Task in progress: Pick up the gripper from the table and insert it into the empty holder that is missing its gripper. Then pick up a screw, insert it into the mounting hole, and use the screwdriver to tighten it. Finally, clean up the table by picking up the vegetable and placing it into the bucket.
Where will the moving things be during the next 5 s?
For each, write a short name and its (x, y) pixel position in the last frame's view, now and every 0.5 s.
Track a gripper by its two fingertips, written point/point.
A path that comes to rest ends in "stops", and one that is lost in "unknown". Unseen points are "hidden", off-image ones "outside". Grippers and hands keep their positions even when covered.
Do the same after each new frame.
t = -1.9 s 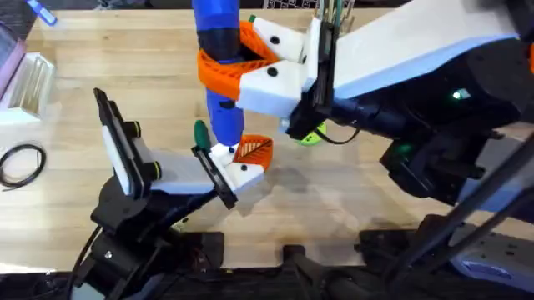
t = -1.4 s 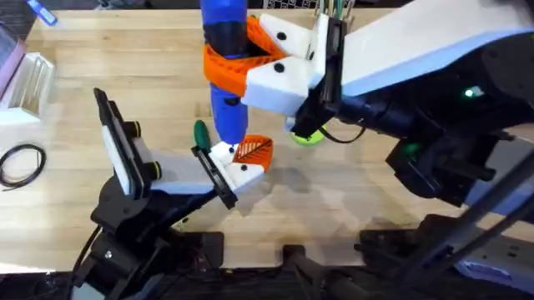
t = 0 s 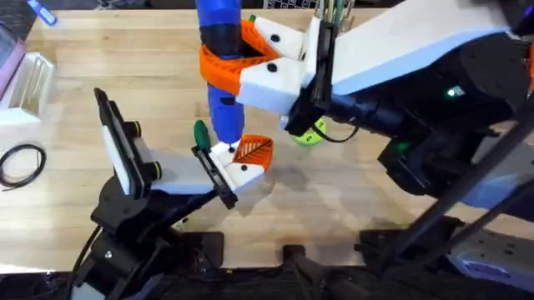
blue electric screwdriver: (223, 63) (225, 62) (227, 61) (227, 62) (224, 65) (224, 66) (223, 67) (222, 46) (282, 46) (344, 57) hidden
right gripper: (201, 47)/(212, 32) (203, 45)/(215, 30) (205, 43)/(218, 28) (205, 44)/(217, 29) (203, 47)/(214, 32) (202, 49)/(213, 34) (201, 51)/(212, 35) (199, 19)/(211, 12) (260, 29)/(272, 20) (325, 65)/(335, 44) (331, 89)/(341, 55)

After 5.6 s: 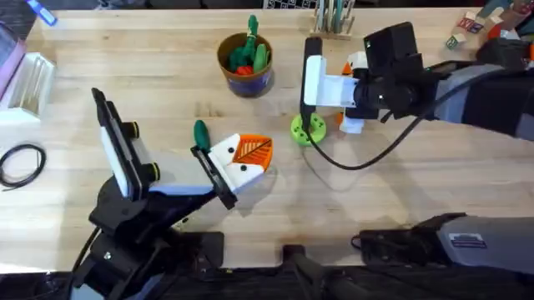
dark green toy cucumber: (202, 137) (202, 137) (202, 137) (202, 137) (202, 137) (201, 125) (200, 106) (199, 87) (212, 76) (225, 65) (236, 56)
left gripper: (271, 139)/(273, 142) (256, 121)/(289, 158) (208, 131)/(252, 143) (160, 141)/(216, 128) (157, 151)/(211, 130) (167, 141)/(212, 123) (178, 118)/(210, 106) (189, 95)/(209, 90) (197, 81)/(230, 70) (206, 66)/(251, 51) (214, 55)/(269, 35)
right gripper: (339, 118)/(347, 67) (335, 90)/(370, 52) (333, 88)/(371, 50) (332, 86)/(372, 48) (332, 86)/(372, 47) (332, 86)/(372, 47) (332, 86)/(372, 47) (332, 86)/(372, 47) (336, 83)/(380, 42) (340, 79)/(387, 37) (344, 77)/(393, 32)

